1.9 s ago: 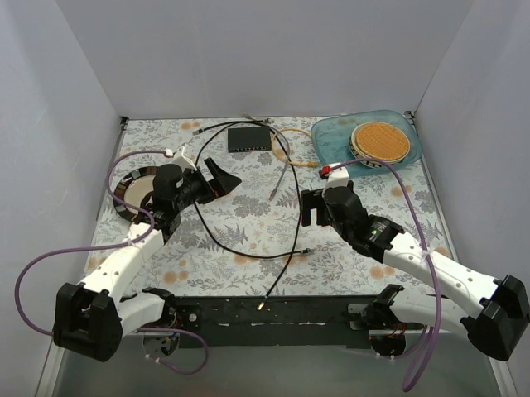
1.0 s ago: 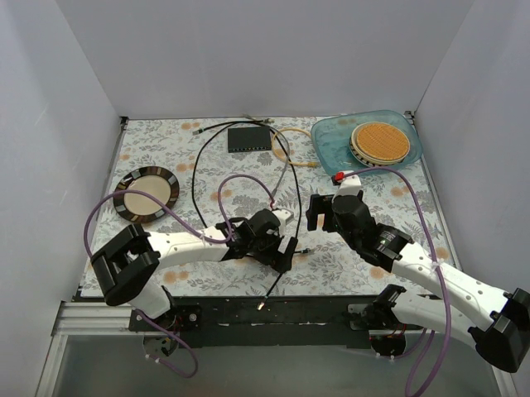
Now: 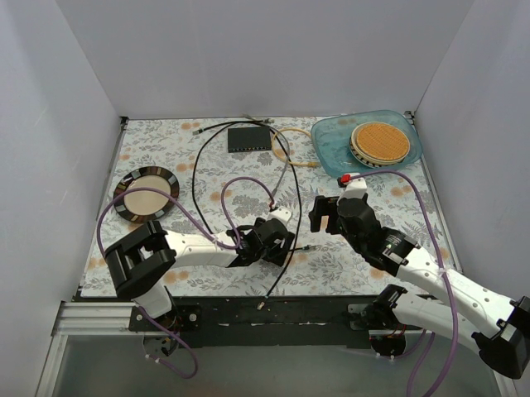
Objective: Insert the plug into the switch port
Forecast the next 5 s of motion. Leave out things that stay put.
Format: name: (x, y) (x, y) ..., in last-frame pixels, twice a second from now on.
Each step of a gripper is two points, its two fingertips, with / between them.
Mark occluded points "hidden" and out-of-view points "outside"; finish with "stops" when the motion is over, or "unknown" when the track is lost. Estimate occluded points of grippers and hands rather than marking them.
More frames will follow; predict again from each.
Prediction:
black network cable with plugs: (235, 193) (234, 190) (242, 173) (262, 154) (269, 164) (263, 198) (260, 197) (258, 195) (258, 188) (259, 198) (259, 199)
robot's left gripper: (265, 243)/(283, 252) (281, 243)/(283, 244) (282, 215)/(284, 215) (302, 126)/(304, 127) (301, 147)/(303, 148) (296, 194)/(297, 195) (292, 189)/(293, 190) (290, 190)/(292, 191) (248, 163)/(271, 161) (263, 150)/(283, 146) (283, 156)/(290, 153)
robot's right gripper: (310, 213)/(339, 211) (310, 213)/(339, 211) (315, 209)/(343, 207) (319, 205)/(346, 201) (321, 199)/(346, 188) (298, 189)/(318, 176) (292, 184)/(303, 172) (286, 178)/(286, 178) (295, 148)/(295, 148) (291, 177)/(291, 177) (292, 178)/(292, 178)

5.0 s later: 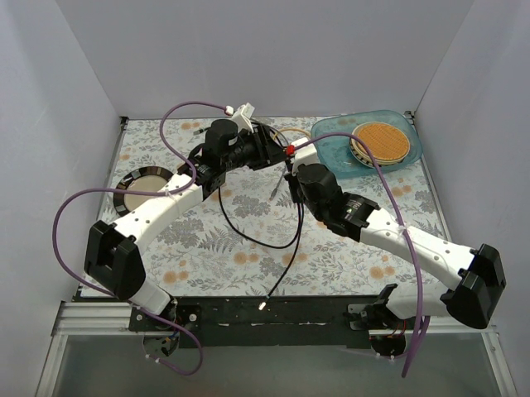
black network cable with plugs: (259, 198) (258, 199) (240, 194) (243, 197) (245, 199) (245, 199) (247, 199) (250, 199) (253, 203) stops
robot's left gripper: (282, 156)/(290, 154) (285, 156)/(287, 155) (244, 151)/(246, 151) (261, 164)/(261, 164) (262, 169)/(263, 170) (264, 170)/(264, 171) (262, 166)/(266, 178) (257, 162)/(265, 173) (260, 153)/(271, 155) (272, 167)/(282, 168) (277, 167)/(278, 167)
robot's right gripper: (292, 178)/(292, 178) (284, 183)/(294, 178) (286, 180)/(302, 169) (277, 189)/(276, 175) (272, 184)/(270, 176) (261, 183)/(259, 178) (259, 180)/(259, 180) (270, 168)/(270, 168) (270, 184)/(270, 184) (274, 181)/(274, 181) (272, 182)/(277, 179)

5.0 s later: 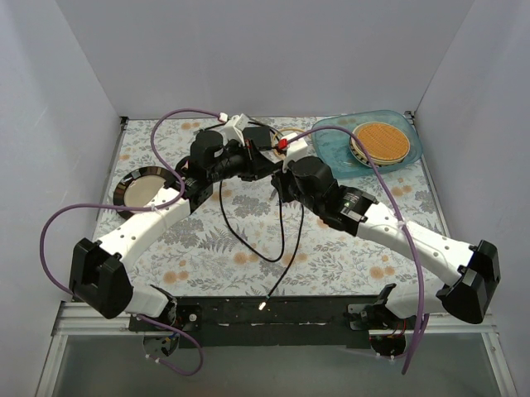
black network cable with plugs: (253, 203) (252, 202) (252, 202) (252, 202) (273, 199) (342, 189) (361, 186) (329, 200) (318, 208) (316, 212) (313, 217)
black network switch: (249, 139) (249, 139) (249, 139) (249, 139) (249, 139) (249, 139) (249, 139) (249, 139) (249, 139) (248, 142) (241, 163)
robot's left gripper: (277, 167)/(279, 167) (276, 165)/(278, 165) (278, 165)/(279, 165) (277, 164)/(279, 164) (247, 152)/(272, 152) (235, 149)/(261, 146) (232, 144)/(258, 136) (244, 124)/(268, 120) (245, 123)/(269, 124) (248, 130)/(271, 133) (245, 145)/(269, 146)
robot's right gripper: (274, 180)/(275, 180) (270, 183)/(289, 173) (270, 185)/(280, 179) (275, 182)/(275, 182) (287, 177)/(287, 177) (448, 122)/(448, 122) (426, 119)/(426, 119) (372, 157)/(372, 157) (348, 176)/(348, 176) (352, 183)/(352, 183) (344, 194)/(344, 194)

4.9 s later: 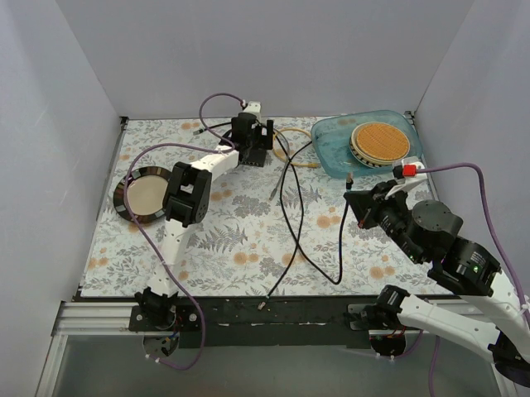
black network cable with plugs: (314, 216) (309, 221) (305, 227) (301, 228) (298, 215) (300, 202) (296, 191) (292, 202) (298, 206) (296, 217) (295, 222)
black network switch: (245, 151) (230, 200) (227, 208) (226, 214) (226, 214) (226, 214) (225, 210) (224, 209) (224, 210) (222, 212) (224, 217)
robot's left gripper: (246, 140)/(270, 142) (239, 166)/(264, 166) (228, 181)/(254, 178) (197, 193)/(223, 182) (185, 222)/(211, 209) (191, 222)/(217, 210) (204, 226)/(229, 216) (206, 230)/(231, 220) (200, 202)/(226, 190) (193, 203)/(216, 190) (209, 207)/(230, 196)
robot's right gripper: (346, 192)/(346, 192) (331, 201)/(331, 201) (305, 217)/(305, 217) (267, 236)/(267, 236) (255, 226)/(255, 226) (257, 223)/(257, 223) (250, 203)/(250, 203) (254, 203)/(254, 203) (270, 209)/(270, 209) (260, 231)/(260, 231) (257, 237)/(257, 237)

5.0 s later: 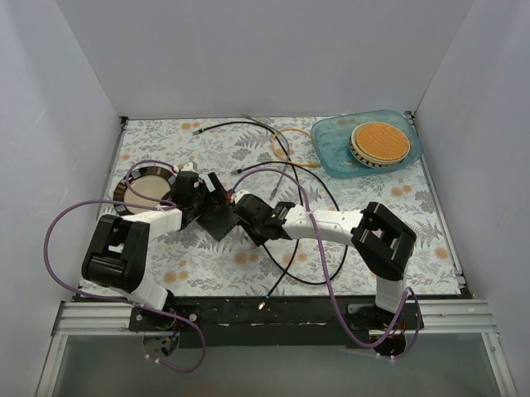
robot's right gripper: (257, 237)/(257, 237) (256, 239)/(256, 239) (250, 243)/(250, 243) (248, 244)/(248, 244) (246, 242)/(246, 242) (245, 242)/(245, 242) (244, 241)/(244, 241) (241, 240)/(241, 240) (240, 239)/(240, 239) (244, 241)/(244, 241) (244, 240)/(244, 240)

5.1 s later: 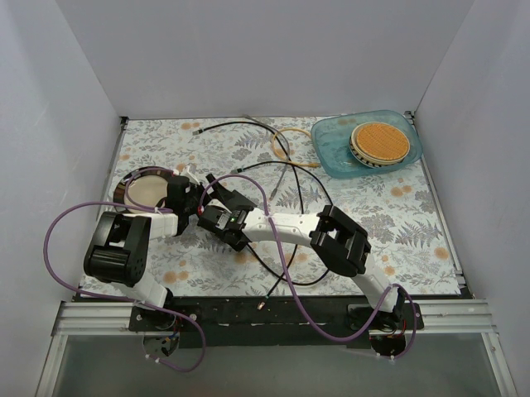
robot's left gripper: (218, 207)/(236, 196) (220, 208)/(237, 197) (220, 209)/(239, 198) (221, 209)/(240, 199) (220, 212)/(239, 201) (211, 204)/(232, 192) (215, 203)/(236, 193) (233, 215)/(255, 212) (238, 205)/(263, 204) (258, 185)/(277, 185) (265, 184)/(280, 187)
robot's right gripper: (244, 240)/(244, 240) (246, 238)/(246, 238) (246, 239)/(246, 239) (246, 240)/(246, 240) (235, 239)/(246, 227) (256, 241)/(277, 222) (277, 217)/(302, 204) (288, 211)/(313, 201) (293, 215)/(319, 206) (303, 215)/(329, 207) (307, 219)/(334, 212)

